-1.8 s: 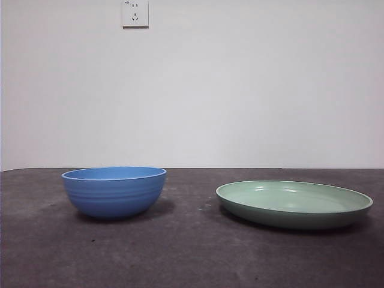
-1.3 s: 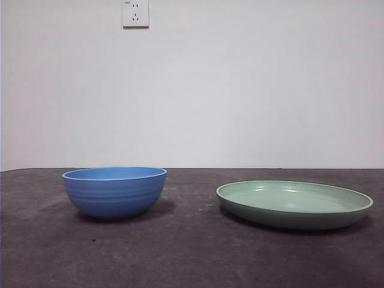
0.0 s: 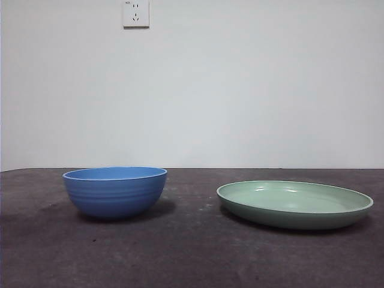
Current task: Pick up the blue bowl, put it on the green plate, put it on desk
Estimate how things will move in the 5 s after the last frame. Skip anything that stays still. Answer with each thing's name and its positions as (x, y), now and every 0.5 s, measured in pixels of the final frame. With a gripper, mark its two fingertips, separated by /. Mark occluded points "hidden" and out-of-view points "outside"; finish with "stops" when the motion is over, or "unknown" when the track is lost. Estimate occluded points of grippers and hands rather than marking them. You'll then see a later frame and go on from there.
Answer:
blue bowl: (115, 193) (115, 193) (115, 193) (115, 193) (115, 193) (114, 192) (122, 177) (191, 121) (270, 150) (285, 177) (287, 188)
left gripper: outside outside (0, 42)/(28, 20) (18, 76)/(55, 55) (45, 143)/(89, 130) (64, 181)/(86, 178) (81, 169)/(87, 168) (146, 119)/(153, 117) (224, 149)/(230, 147) (233, 173)/(248, 169) (220, 134)/(242, 127)

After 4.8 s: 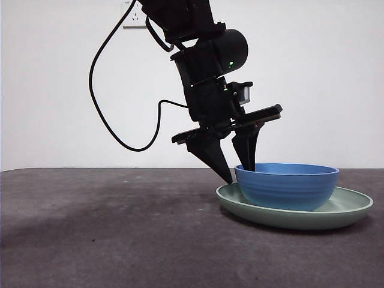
left gripper: (230, 184)/(252, 179) (209, 76)/(230, 67) outside (63, 19)/(75, 0) stops
right gripper: outside outside outside outside outside outside (358, 112)/(383, 125) (349, 157)/(383, 169) (344, 189)/(372, 198) (345, 199)/(356, 203) (348, 198)/(353, 200)

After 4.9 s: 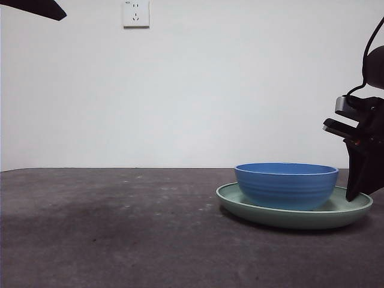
blue bowl: (286, 188) (277, 180) (256, 143) (202, 138) (180, 167) (177, 187) stops
green plate: (294, 205) (288, 197) (263, 159) (206, 156) (184, 185) (181, 204) stops
right gripper: (349, 200)/(353, 202) (342, 184)/(346, 187) (317, 153)/(322, 156) (266, 151)/(270, 154) (246, 177)/(251, 180) (243, 197)/(249, 200) (237, 183)/(253, 191) (248, 125)/(267, 136) (279, 53)/(299, 68) (299, 27)/(318, 47) (311, 22)/(325, 37)

